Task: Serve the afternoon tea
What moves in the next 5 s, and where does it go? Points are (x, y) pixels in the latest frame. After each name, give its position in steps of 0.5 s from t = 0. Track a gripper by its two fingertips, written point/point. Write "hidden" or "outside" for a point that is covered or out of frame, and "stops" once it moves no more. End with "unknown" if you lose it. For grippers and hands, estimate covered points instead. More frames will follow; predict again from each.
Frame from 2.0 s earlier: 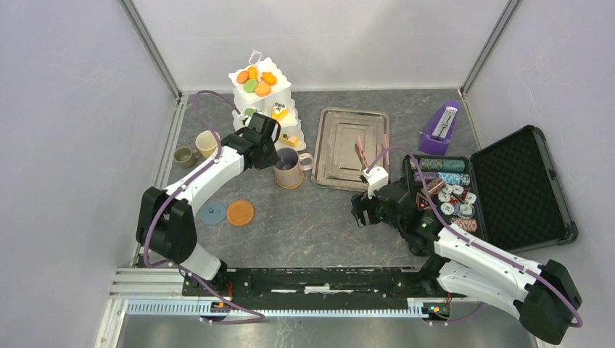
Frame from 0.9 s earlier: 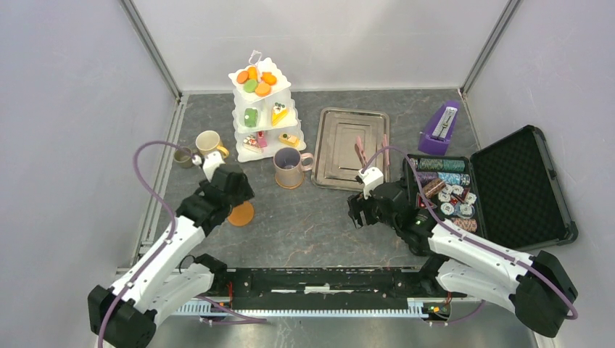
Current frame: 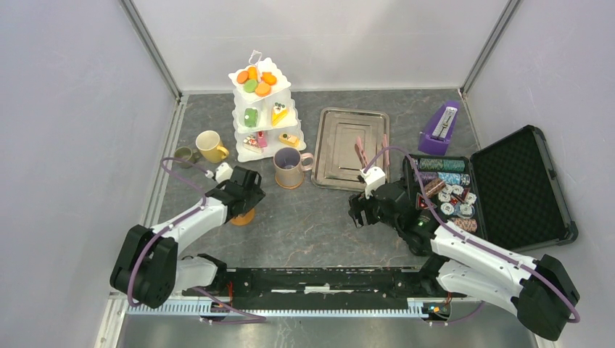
orange coaster: (241, 212) (253, 192) (257, 187) stops
yellow mug: (210, 146) (210, 146) (210, 146) (210, 146) (210, 146) (210, 146) (212, 147) (212, 146) (239, 167) (256, 178) (259, 179)
robot's left gripper: (249, 205)/(260, 194) (260, 187)/(263, 184) (270, 180)/(272, 177) (265, 187)/(267, 185) (256, 191)/(262, 185) (191, 161)/(202, 137) (201, 161)/(208, 145) (202, 159)/(202, 159) (237, 172)/(237, 172) (249, 180)/(249, 180) (248, 179)/(248, 179)

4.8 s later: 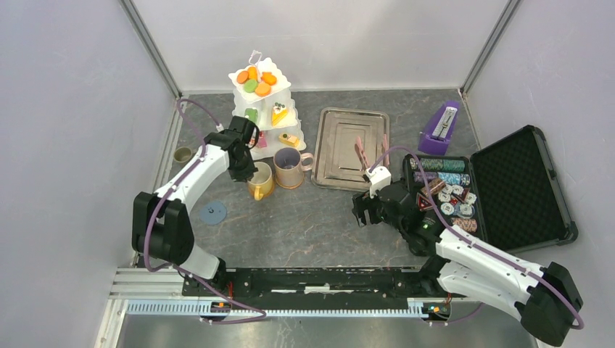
blue coaster: (213, 212) (213, 212) (213, 212) (213, 212) (213, 212) (223, 200) (232, 190) stops
robot's left gripper: (248, 179)/(248, 179) (246, 178)/(246, 178) (238, 179)/(250, 175) (182, 193)/(204, 174) (194, 230)/(204, 206) (210, 208)/(216, 188) (222, 196)/(229, 177) (185, 183)/(198, 159) (181, 173)/(186, 152) (185, 174)/(186, 160) (186, 168)/(186, 167)

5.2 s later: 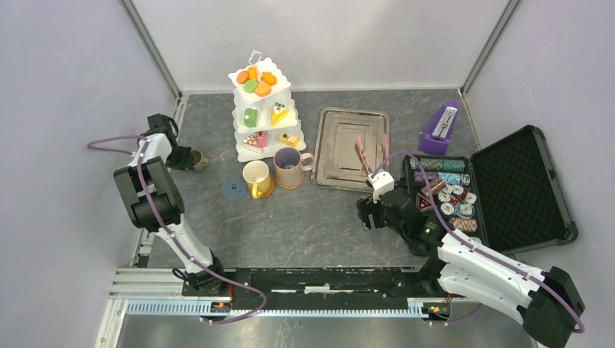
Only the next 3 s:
small olive cup: (196, 161) (218, 173) (226, 181) stops
robot's left gripper: (194, 167)/(194, 167) (212, 179)/(212, 179) (220, 185)/(220, 185) (223, 188)/(223, 188) (219, 185)/(224, 182) (213, 143)/(237, 138) (245, 107)/(260, 134)
robot's right gripper: (359, 213)/(380, 202) (356, 214)/(377, 203) (354, 213)/(374, 202) (354, 212)/(374, 200) (357, 208)/(378, 196) (377, 164)/(408, 149) (447, 142)/(490, 135)

